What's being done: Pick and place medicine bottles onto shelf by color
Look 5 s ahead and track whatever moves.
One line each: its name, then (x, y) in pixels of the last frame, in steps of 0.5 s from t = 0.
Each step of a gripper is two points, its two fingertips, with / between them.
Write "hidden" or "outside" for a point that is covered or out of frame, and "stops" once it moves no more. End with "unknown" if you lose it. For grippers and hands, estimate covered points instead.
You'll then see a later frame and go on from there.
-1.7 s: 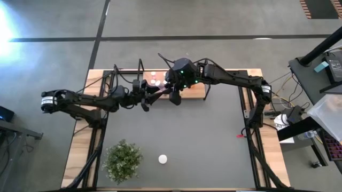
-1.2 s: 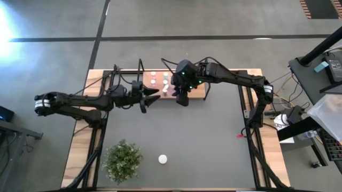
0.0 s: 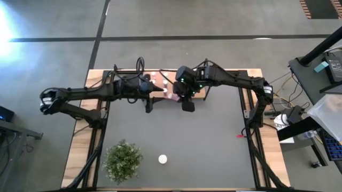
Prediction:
pink bottle with white cap: (174, 97) (172, 97) (170, 96) (169, 96) (168, 95) (167, 95) (167, 95) hidden hidden hidden hidden
robot's left gripper: (163, 90)/(164, 97) (165, 91)/(166, 98) (166, 89)/(166, 97) (166, 90)/(166, 97) (166, 91)/(166, 96) (166, 91)/(166, 95) (163, 90)/(163, 93) (157, 90)/(158, 93) (156, 91)/(157, 94) (155, 90)/(156, 92) (154, 88)/(155, 91)
robot's right gripper: (178, 101)/(177, 98) (176, 99)/(176, 96) (173, 100)/(172, 97) (171, 100)/(171, 97) (171, 100)/(171, 97) (171, 101)/(171, 96) (184, 94)/(185, 86) (193, 84)/(194, 76) (194, 79)/(196, 71) stops

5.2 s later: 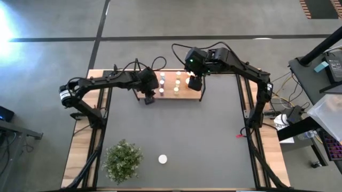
robot's left gripper: (155, 89)/(155, 92) (152, 89)/(152, 92) (152, 90)/(152, 93) (152, 89)/(152, 92) (150, 86)/(150, 90) (149, 85)/(150, 90) (149, 84)/(149, 89) (150, 84)/(151, 89) (155, 76)/(156, 81) (154, 79)/(155, 84) (147, 106)/(146, 111)
robot's right gripper: (192, 78)/(194, 70) (192, 78)/(194, 70) (191, 78)/(194, 70) (191, 78)/(194, 70) (191, 78)/(194, 70) (191, 78)/(194, 70) (191, 78)/(194, 70) (191, 78)/(194, 70) (191, 79)/(193, 71) (179, 91)/(180, 83) (167, 124)/(169, 116)

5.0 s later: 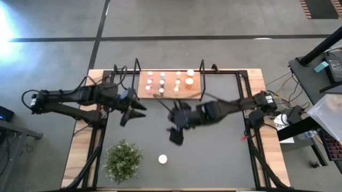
orange bottle with white cap: (162, 159) (162, 159) (162, 159) (162, 159) (162, 159) (162, 159) (162, 159) (162, 159) (162, 159) (163, 158) (168, 146)
robot's left gripper: (147, 107)/(146, 113) (145, 116)/(143, 121) (153, 116)/(152, 121) (155, 116)/(154, 121) (154, 117)/(153, 121) (149, 120)/(147, 125) stops
robot's right gripper: (167, 127)/(170, 119) (168, 147)/(171, 139) (170, 153)/(172, 144) (171, 155)/(173, 144) (166, 161)/(166, 148) (162, 163)/(162, 151) (160, 164)/(160, 152) (161, 166)/(162, 154) (162, 165)/(162, 154) (162, 162)/(162, 156) (165, 158)/(165, 151)

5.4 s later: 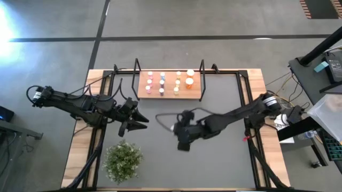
orange bottle with white cap: (175, 129) (189, 106) (188, 94) (187, 93) (188, 93) stops
robot's left gripper: (148, 121)/(146, 126) (149, 107)/(149, 112) (136, 76)/(138, 83) (126, 72)/(127, 78) stops
robot's right gripper: (174, 134)/(175, 127) (187, 108)/(191, 104) (185, 95)/(190, 93) (184, 92)/(189, 91) (183, 95)/(188, 94) (186, 94)/(191, 94) (187, 91)/(192, 91) stops

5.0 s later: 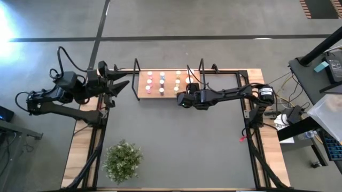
robot's left gripper: (126, 72)/(128, 79) (126, 72)/(128, 79) (116, 71)/(117, 78) (107, 74)/(108, 80) (124, 79)/(125, 85) (132, 84)/(133, 90) (131, 86)/(132, 91) (127, 84)/(127, 90) (130, 87)/(131, 93) (135, 92)/(136, 98) (129, 94)/(129, 99)
robot's right gripper: (185, 91)/(194, 90) (184, 90)/(194, 89) (192, 85)/(199, 79) (209, 78)/(216, 73) (213, 87)/(219, 80) (212, 95)/(215, 88) (218, 95)/(221, 89) (218, 97)/(219, 92) (216, 99)/(217, 95) (215, 100)/(217, 95) (214, 102)/(216, 98)

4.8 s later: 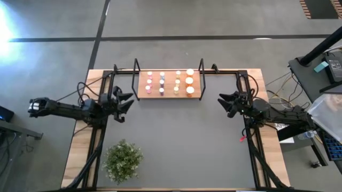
robot's left gripper: (132, 93)/(132, 99) (125, 93)/(125, 99) (127, 94)/(128, 99) (129, 94)/(131, 99) (131, 95)/(133, 100) (133, 96)/(135, 101) stops

